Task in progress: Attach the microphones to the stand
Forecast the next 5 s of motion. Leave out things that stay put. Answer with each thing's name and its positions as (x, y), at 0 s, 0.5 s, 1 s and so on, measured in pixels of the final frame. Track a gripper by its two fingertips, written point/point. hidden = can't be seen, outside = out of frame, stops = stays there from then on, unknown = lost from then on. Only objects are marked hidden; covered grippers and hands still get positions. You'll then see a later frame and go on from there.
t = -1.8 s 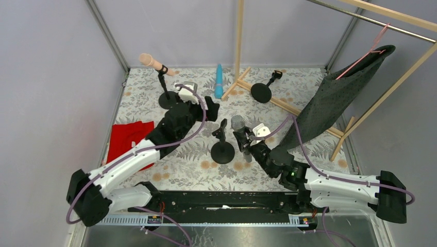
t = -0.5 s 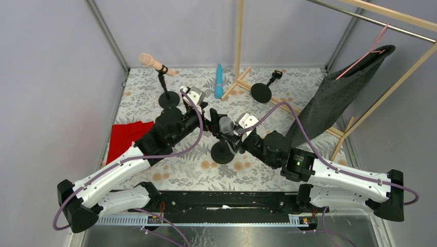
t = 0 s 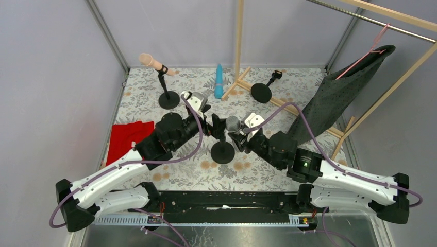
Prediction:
grey microphone: (236, 133) (257, 111) (243, 101) (237, 106) (234, 110) (230, 113) (225, 117) (222, 118) stops
robot's left gripper: (211, 106)/(230, 118) (213, 122)/(231, 133) (210, 129)/(228, 138) (211, 129)/(228, 138) (217, 132)/(225, 135) (218, 133)/(223, 135) (218, 133)/(223, 135) (217, 133)/(222, 135) (211, 130)/(226, 137) (206, 128)/(225, 136) (200, 128)/(218, 138)
robot's right gripper: (229, 132)/(236, 125) (250, 110)/(259, 105) (237, 99)/(244, 94) (229, 101)/(236, 94) (226, 109)/(231, 100) (221, 114)/(226, 105) (218, 119)/(222, 111) (218, 121)/(221, 112) (218, 121)/(221, 112) (217, 123)/(222, 111) (221, 124)/(231, 106)

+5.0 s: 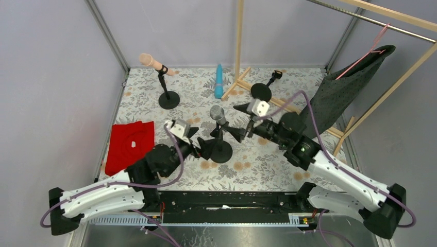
grey microphone: (219, 117) (219, 117) (219, 117) (219, 117) (214, 119) (211, 119) (193, 106) (176, 92) (168, 87) stops
black microphone stand: (220, 145) (220, 145) (220, 145) (220, 145) (216, 146) (213, 146) (197, 133) (180, 119) (177, 115) stops
robot's left gripper: (199, 128)/(217, 138) (183, 125)/(202, 134) (170, 123)/(190, 130) (169, 124)/(189, 131) (169, 124)/(189, 131) (168, 124)/(189, 131) (148, 122)/(168, 125) (147, 120)/(167, 121) stops
robot's right gripper: (223, 125)/(233, 107) (229, 150)/(237, 137) (221, 146)/(226, 139) (215, 142)/(219, 138) (209, 144)/(214, 137) (208, 143)/(211, 138) (190, 127)/(193, 124) (174, 114)/(178, 110) (169, 110)/(172, 106) (171, 118)/(179, 109) (184, 125)/(192, 116)

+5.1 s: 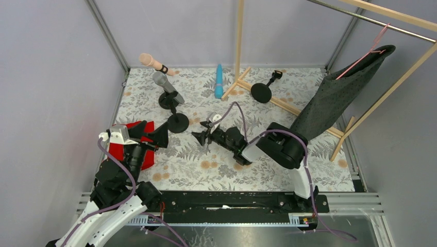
black microphone stand: (264, 89) (264, 89) (264, 89) (264, 89) (264, 89) (264, 89) (265, 89) (266, 90) (255, 93) (238, 118) (223, 134)
dark dotted cloth: (335, 98) (335, 98) (335, 98) (335, 98) (339, 94) (344, 91) (345, 90) (345, 88) (341, 92) (343, 97) (344, 99)
robot's left gripper: (147, 120)/(167, 121) (151, 120)/(171, 121) (154, 120)/(174, 121) (156, 121)/(177, 123) (158, 121)/(178, 123) (158, 121)/(179, 123) (159, 121)/(179, 123) (159, 122)/(180, 123) (159, 121)/(180, 123) (174, 117)/(193, 123) (191, 117)/(206, 124)
robot's right gripper: (192, 131)/(200, 122) (213, 126)/(226, 119) (242, 101)/(258, 101) (260, 84)/(274, 88) (266, 77)/(278, 84) (266, 85)/(274, 91) (265, 84)/(267, 85) (266, 84)/(268, 85) (251, 92)/(254, 93) (233, 114)/(235, 113) (216, 129)/(218, 127)

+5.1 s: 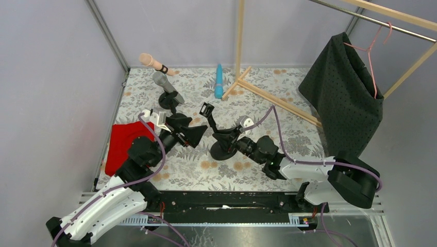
black microphone stand: (218, 139) (210, 141) (202, 144) (193, 146) (184, 150) (181, 150) stops
blue microphone: (218, 82) (218, 82) (218, 82) (218, 82) (218, 82) (218, 82) (218, 82) (218, 82) (218, 82) (216, 84) (215, 100)
robot's left gripper: (193, 118)/(207, 125) (196, 120)/(207, 125) (201, 123)/(203, 124) (195, 126)/(198, 127) (185, 131)/(189, 132) (178, 132)/(182, 133) stops
robot's right gripper: (213, 133)/(215, 130) (200, 137)/(202, 134) (196, 138)/(198, 135) (195, 139)/(205, 128) (207, 111)/(222, 106) (207, 97)/(220, 95) (210, 91)/(223, 89) (213, 88)/(225, 87) (213, 91)/(224, 89) (213, 91)/(221, 90) (209, 107)/(217, 103)

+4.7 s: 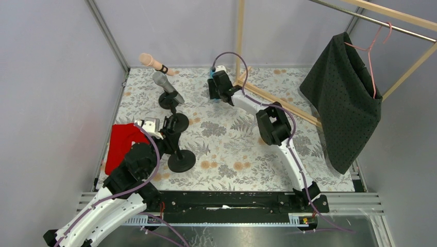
black microphone stand: (178, 149) (182, 150) (196, 154) (220, 160) (222, 148) (219, 149) stops
blue microphone: (214, 85) (215, 115) (243, 135) (250, 139) (251, 140) (252, 141) (253, 143) (252, 144) (250, 141) (245, 133) (240, 128)
robot's left gripper: (175, 131)/(180, 132) (178, 131)/(182, 132) (199, 136)/(202, 138) (230, 149)/(233, 153) (230, 136)/(233, 140) (223, 135)/(227, 138) (214, 135)/(224, 144) (206, 141)/(218, 152) (198, 131)/(212, 140) (197, 122)/(213, 140) (208, 121)/(222, 144)
robot's right gripper: (211, 94)/(219, 93) (214, 122)/(221, 116) (244, 147)/(253, 144) (250, 153)/(260, 151) (251, 154)/(260, 152) (251, 157)/(260, 155) (250, 158)/(260, 156) (247, 155)/(260, 153) (250, 154)/(260, 153) (251, 138)/(259, 134) (244, 141)/(249, 131)

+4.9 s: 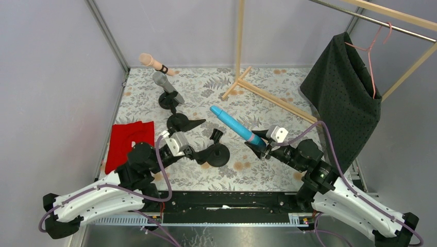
blue microphone: (240, 128) (236, 130) (232, 132) (229, 134) (230, 136) (229, 134) (222, 120) (217, 109) (217, 106) (218, 109) (219, 111)
robot's left gripper: (208, 121)/(221, 143) (205, 117)/(215, 143) (219, 123)/(219, 147) (219, 123)/(219, 144) (220, 130)/(219, 138) (219, 132)/(219, 140) (211, 125)/(216, 132) (212, 117)/(219, 122) (213, 118)/(219, 123) (215, 121)/(221, 126) (215, 123)/(221, 128)
robot's right gripper: (244, 141)/(251, 131) (245, 134)/(250, 123) (244, 139)/(246, 126) (241, 141)/(242, 128) (240, 143)/(241, 130) (242, 141)/(246, 118) (252, 133)/(265, 114) (230, 118)/(237, 108) (221, 110)/(225, 102) (217, 106)/(219, 100) (216, 107)/(218, 101)

